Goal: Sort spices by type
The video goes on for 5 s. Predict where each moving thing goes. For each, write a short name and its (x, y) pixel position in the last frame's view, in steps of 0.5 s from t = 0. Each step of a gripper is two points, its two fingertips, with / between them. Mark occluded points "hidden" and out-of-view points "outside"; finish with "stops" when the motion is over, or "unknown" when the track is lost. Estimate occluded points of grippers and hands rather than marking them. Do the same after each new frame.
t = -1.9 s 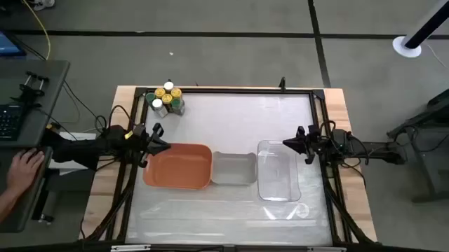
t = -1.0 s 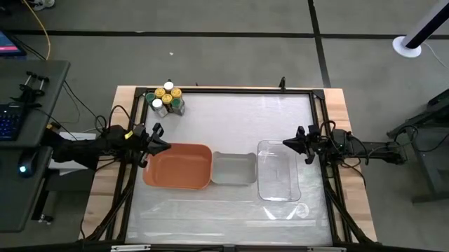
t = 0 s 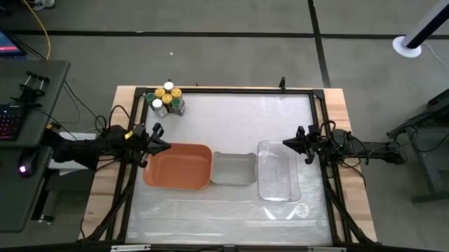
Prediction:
robot's right gripper: (283, 142)/(283, 142) (283, 142)/(283, 142) (283, 142)/(283, 142) (283, 142)/(283, 142) (283, 142)/(283, 142) (283, 142)/(283, 142) (283, 140)/(283, 140) (285, 128)/(285, 128) (294, 110)/(294, 110) (233, 95)/(234, 94) (189, 92)/(189, 91)

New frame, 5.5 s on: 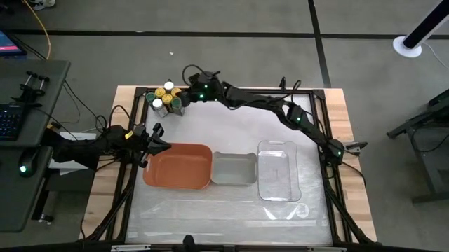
robot's left gripper: (171, 147)/(171, 147) (171, 147)/(171, 147) (171, 147)/(171, 147) (171, 147)/(171, 147) (160, 139)/(160, 140) (176, 106)/(176, 106) (178, 102)/(178, 102) (174, 98)/(174, 98) (175, 100)/(175, 100) (176, 101)/(176, 101) (183, 101)/(183, 101)
robot's right gripper: (177, 94)/(177, 94) (176, 101)/(176, 101) (173, 100)/(173, 100) (203, 84)/(203, 84) (256, 96)/(256, 96) (271, 111)/(271, 111) stops

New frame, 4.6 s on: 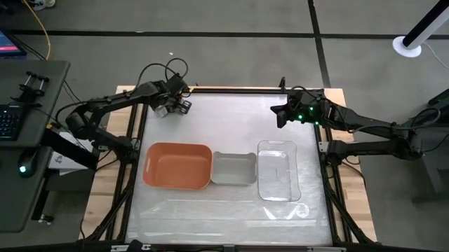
green-capped spice jar: (177, 106) hidden hidden (238, 126) (253, 134) (253, 134) (253, 134) (253, 134) (253, 133) (261, 122) (269, 124)
robot's left gripper: (176, 101)/(176, 101) (185, 102)/(185, 102) (209, 112)/(209, 112) (240, 122)/(240, 122) (245, 112)/(245, 112) (200, 93)/(200, 93) (189, 100)/(189, 100) (189, 101)/(189, 101) (189, 101)/(189, 101) (188, 97)/(188, 97) (187, 92)/(187, 92)
robot's right gripper: (270, 108)/(270, 108) (270, 108)/(270, 108) (270, 107)/(270, 107) (270, 108)/(270, 108) (266, 107)/(267, 107) (255, 127)/(258, 114) (252, 138)/(253, 125) (252, 138)/(252, 125) (254, 138)/(252, 127) (253, 119)/(253, 111) (289, 147)/(293, 140)

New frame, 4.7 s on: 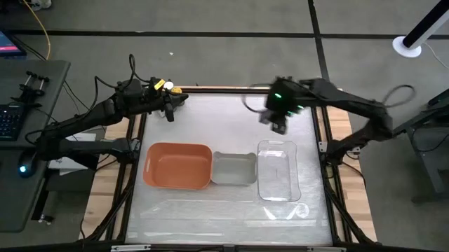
green-capped spice jar: (266, 116) (271, 130) (276, 143) (281, 154) stops
robot's left gripper: (188, 95)/(188, 95) (187, 92)/(187, 92) (187, 92)/(187, 92) (187, 93)/(187, 93) (187, 91)/(187, 91) (171, 90)/(171, 90) (177, 90)/(177, 90) (177, 89)/(177, 89) (178, 90)/(178, 90) (187, 93)/(187, 93) (184, 91)/(184, 91)
robot's right gripper: (269, 121)/(271, 112) (285, 159)/(288, 151) (285, 160)/(286, 151) (284, 159)/(285, 148) (287, 158)/(288, 146) (286, 131)/(289, 123) (276, 122)/(276, 122) stops

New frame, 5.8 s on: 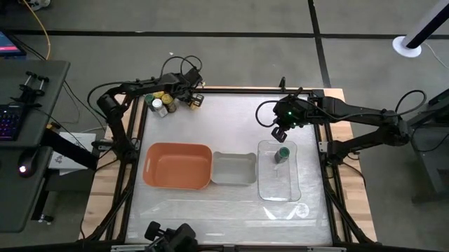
yellow-capped spice jar: (187, 102) (186, 103) (186, 104) (187, 105) (190, 106) (202, 114) (216, 123) (225, 127) (225, 127) hidden hidden
robot's left gripper: (186, 97)/(186, 97) (190, 100)/(190, 100) (202, 98)/(202, 98) (177, 94)/(177, 94) (177, 95)/(177, 95) (189, 101)/(189, 101) (215, 112)/(215, 112) (195, 84)/(195, 84) (169, 89)/(169, 89) (175, 95)/(175, 95) (176, 99)/(176, 99)
robot's right gripper: (273, 121)/(273, 121) (272, 121)/(272, 121) (272, 120)/(272, 120) (272, 120)/(272, 120) (271, 120)/(271, 120) (271, 120)/(271, 120) (271, 118)/(271, 118) (249, 122)/(250, 117) (232, 129)/(226, 116) (224, 129)/(216, 118) (220, 127)/(216, 120)

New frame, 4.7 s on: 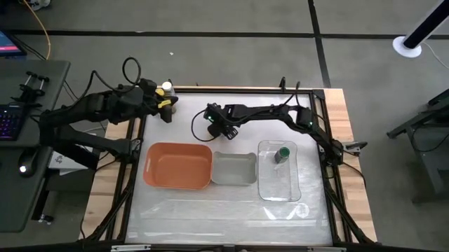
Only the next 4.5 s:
yellow-capped spice jar: hidden hidden (233, 95) (235, 104) (230, 105) (227, 109) (214, 105) (188, 120) (168, 155) (168, 159)
robot's left gripper: (177, 98)/(177, 98) (176, 98)/(176, 98) (199, 94)/(202, 101) (217, 92)/(221, 110) (222, 93)/(227, 111) (228, 99)/(230, 117) (225, 101)/(226, 111) (175, 117)/(180, 124) (157, 153)/(164, 158) (160, 154)/(167, 158)
robot's right gripper: (221, 128)/(213, 118) (223, 123)/(220, 115) (236, 105)/(238, 95) (240, 110)/(241, 99) (231, 112)/(232, 101) (228, 116)/(229, 105) (229, 114)/(231, 99) (237, 104)/(242, 86) (237, 101)/(242, 83) (236, 98)/(242, 80)

